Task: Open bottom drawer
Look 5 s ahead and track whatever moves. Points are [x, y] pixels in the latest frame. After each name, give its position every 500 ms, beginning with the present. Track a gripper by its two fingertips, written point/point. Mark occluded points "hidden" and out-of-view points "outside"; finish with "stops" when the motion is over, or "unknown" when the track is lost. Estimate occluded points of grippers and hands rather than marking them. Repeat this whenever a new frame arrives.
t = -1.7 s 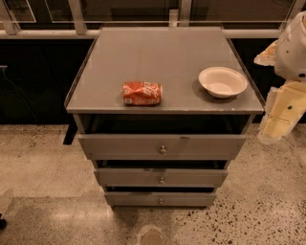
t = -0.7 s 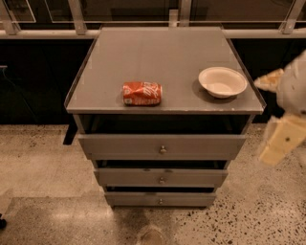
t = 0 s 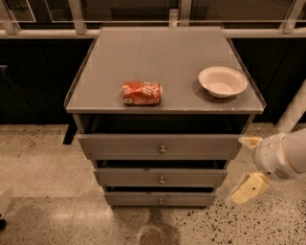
robot gripper with yellow fingers: [232, 201]/[240, 140] [226, 208]/[240, 150] [220, 215]/[241, 159] [209, 223]/[235, 176] [197, 230]/[229, 192] [194, 229]/[229, 199] [188, 222]/[224, 198] [185, 214]/[216, 196] [189, 208]/[205, 199] [196, 204]/[199, 201] [196, 204]/[198, 201]

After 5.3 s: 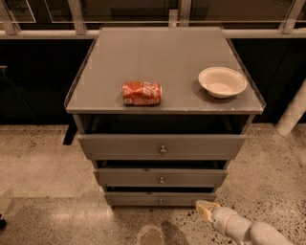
robot gripper with yellow fingers: [196, 204]/[198, 201] [192, 205]/[194, 202] [191, 204]/[193, 201] [190, 203]/[192, 200] [189, 201]/[191, 198] [188, 198]/[190, 195] [187, 196]/[189, 193] [188, 193]/[190, 190] [190, 191]/[191, 189] stops

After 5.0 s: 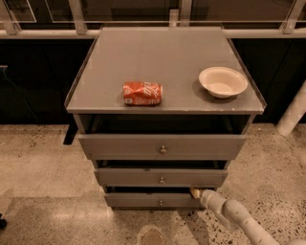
gray wooden drawer with knob: [160, 199] [160, 200] [160, 201] [160, 206] [160, 210] [160, 211] [161, 213] stops
robot gripper with yellow fingers: [190, 191]/[192, 189] [190, 192]/[192, 189] [190, 193]/[192, 190] [191, 201]/[193, 198] [192, 210]/[194, 206] [193, 212]/[195, 209] [193, 214]/[195, 211] [194, 216]/[196, 213] stops

